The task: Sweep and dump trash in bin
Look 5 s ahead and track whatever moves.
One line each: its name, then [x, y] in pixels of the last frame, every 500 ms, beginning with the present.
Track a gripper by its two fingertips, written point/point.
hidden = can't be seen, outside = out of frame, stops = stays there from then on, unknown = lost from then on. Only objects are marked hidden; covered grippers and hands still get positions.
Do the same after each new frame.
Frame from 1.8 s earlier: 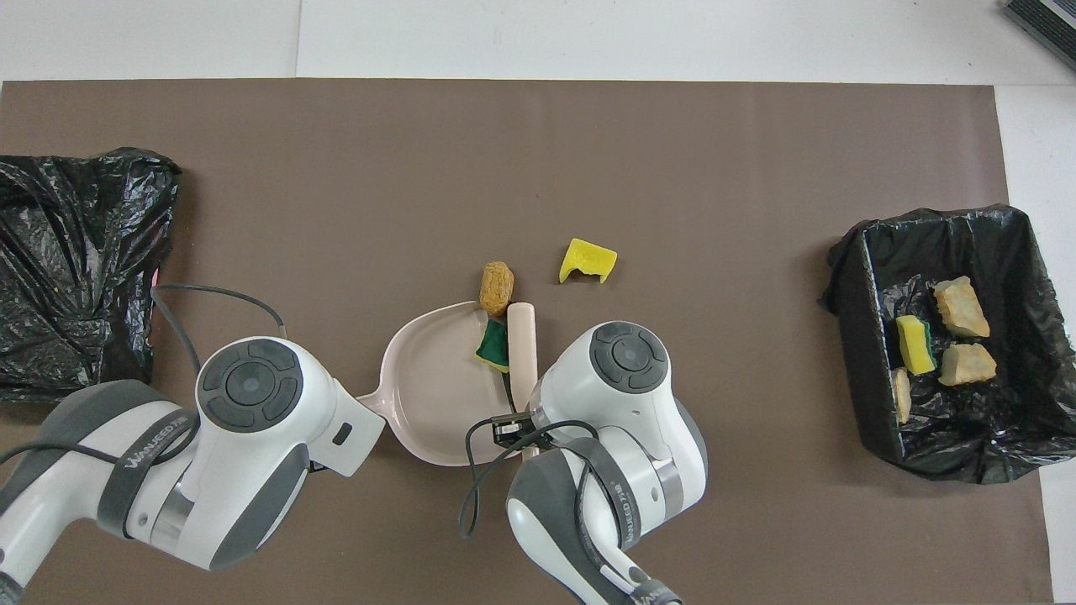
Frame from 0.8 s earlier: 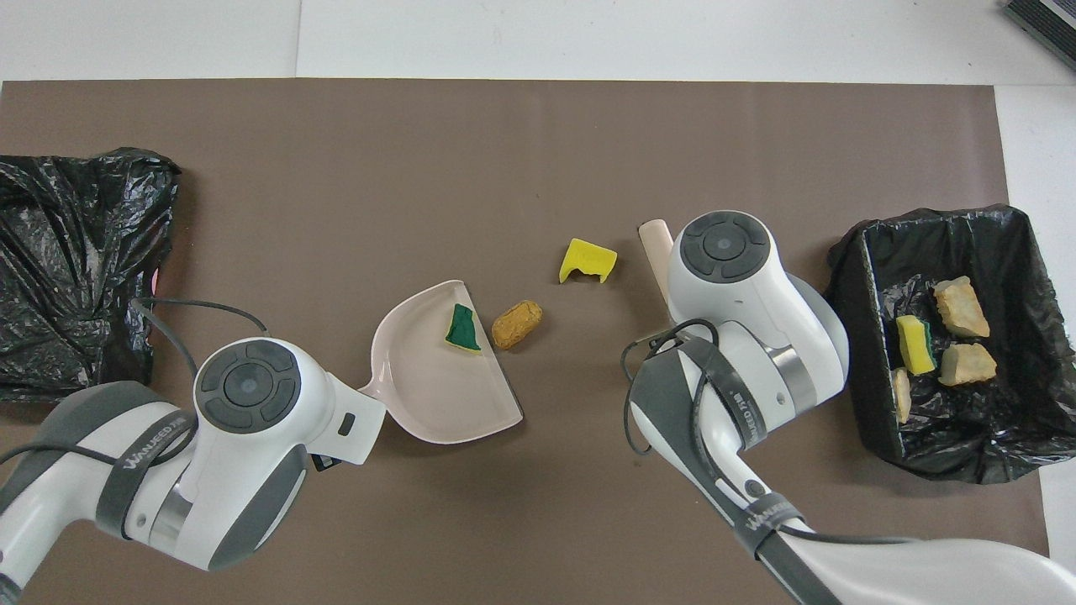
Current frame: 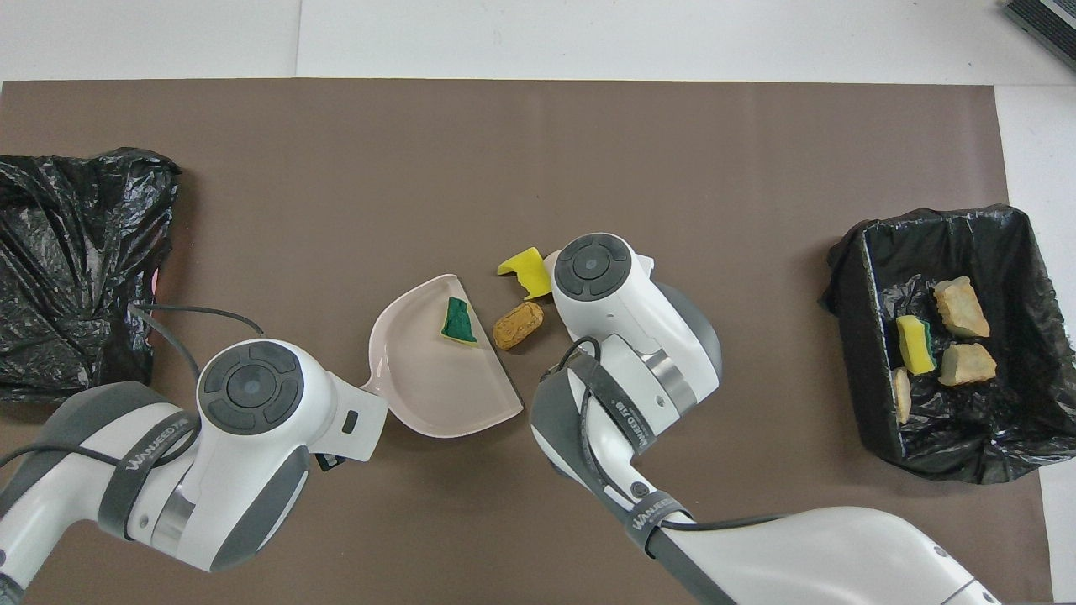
pale pink dustpan: [432, 363] [432, 361] [422, 348] [403, 324] [318, 311] [185, 297] [67, 278] [13, 273] [7, 274] hidden hidden
beige hand brush: hidden [499, 390] hidden hidden [518, 491] [507, 496] [501, 497] hidden [498, 514] stops
yellow sponge piece: [526, 271] [450, 300] [435, 298] [419, 277] [348, 266] [231, 252] [112, 235] [30, 231] [10, 230] [29, 225] [35, 237]
green and yellow sponge piece: [459, 321] [408, 321] [391, 315] [371, 293] [295, 276] [175, 256] [60, 232] [2, 218] hidden [8, 222] [5, 257]
brown nugget: [516, 323] [453, 362] [436, 352] [419, 329] [341, 318] [216, 305] [92, 290] [25, 287] hidden [82, 267] [87, 244]
robot's left gripper: [325, 426]/[316, 406] [325, 426]/[315, 406] [327, 420]/[317, 400] [310, 400]/[297, 381] [197, 380]/[187, 358] [18, 357]/[12, 332] outside outside outside outside outside
robot's right gripper: [629, 361]/[615, 370] [545, 426]/[530, 435] [569, 457]/[552, 467] [638, 508]/[619, 516] [572, 545]/[552, 549] [518, 554]/[500, 556] [514, 556]/[488, 558] [558, 526]/[485, 531] [686, 449]/[605, 470] [857, 346]/[780, 375] [943, 284]/[861, 304]

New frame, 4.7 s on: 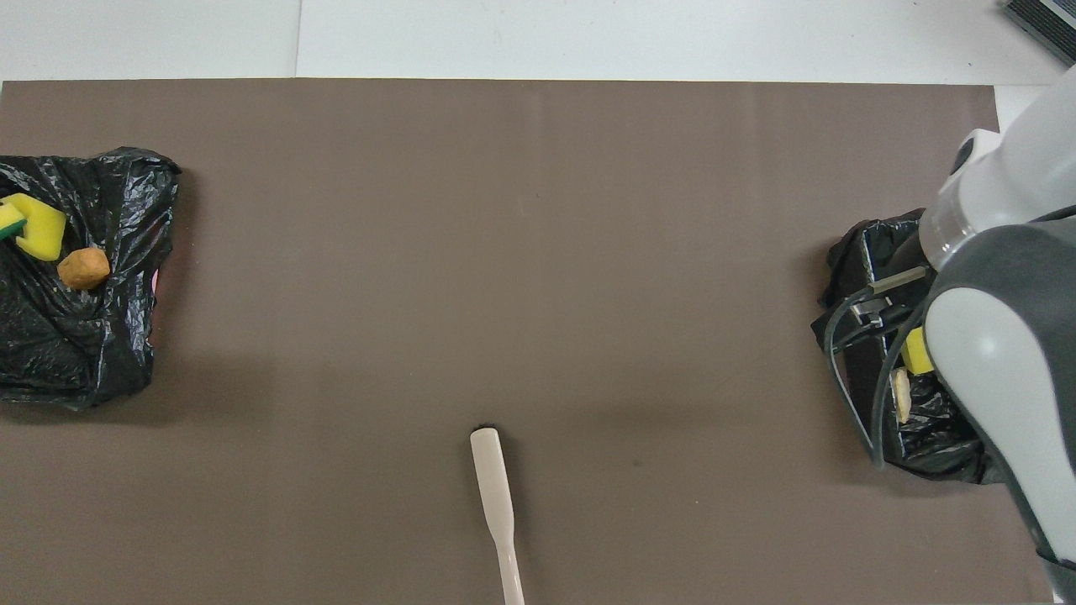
pale pink dustpan: hidden hidden [34, 194] [71, 138] [315, 176] [443, 218] [491, 252] [498, 266] stops
green and yellow sponge piece: [8, 222] [5, 257] hidden [3, 257] hidden [3, 257] [3, 257] [3, 257] [3, 257] [3, 257] hidden
brown nugget: [82, 267] [87, 246] [86, 249] [86, 249] hidden [86, 249] stops
robot's left gripper: outside outside outside [58, 254]/[28, 241] [297, 292]/[270, 288] [457, 328]/[435, 326] [493, 352]/[471, 351] [501, 359]/[480, 358] [520, 353]/[470, 354] [442, 312]/[369, 318] [300, 327]/[215, 332]
robot's right gripper: [908, 317]/[829, 342] [974, 272]/[888, 287] [1015, 249]/[926, 253] [1026, 277]/[933, 275] [1021, 303]/[930, 299] stops

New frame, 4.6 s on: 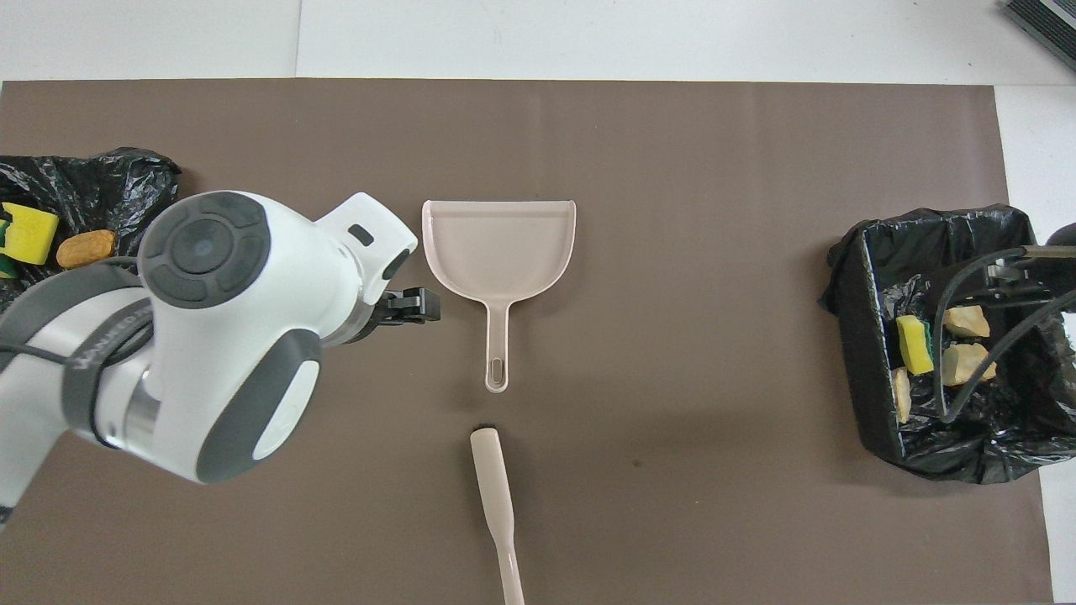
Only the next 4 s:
robot's left gripper: [404, 313]/[328, 319] [258, 329]/[171, 331] [99, 368]/[4, 363] [90, 336]/outside [69, 336]/outside [51, 338]/outside stops

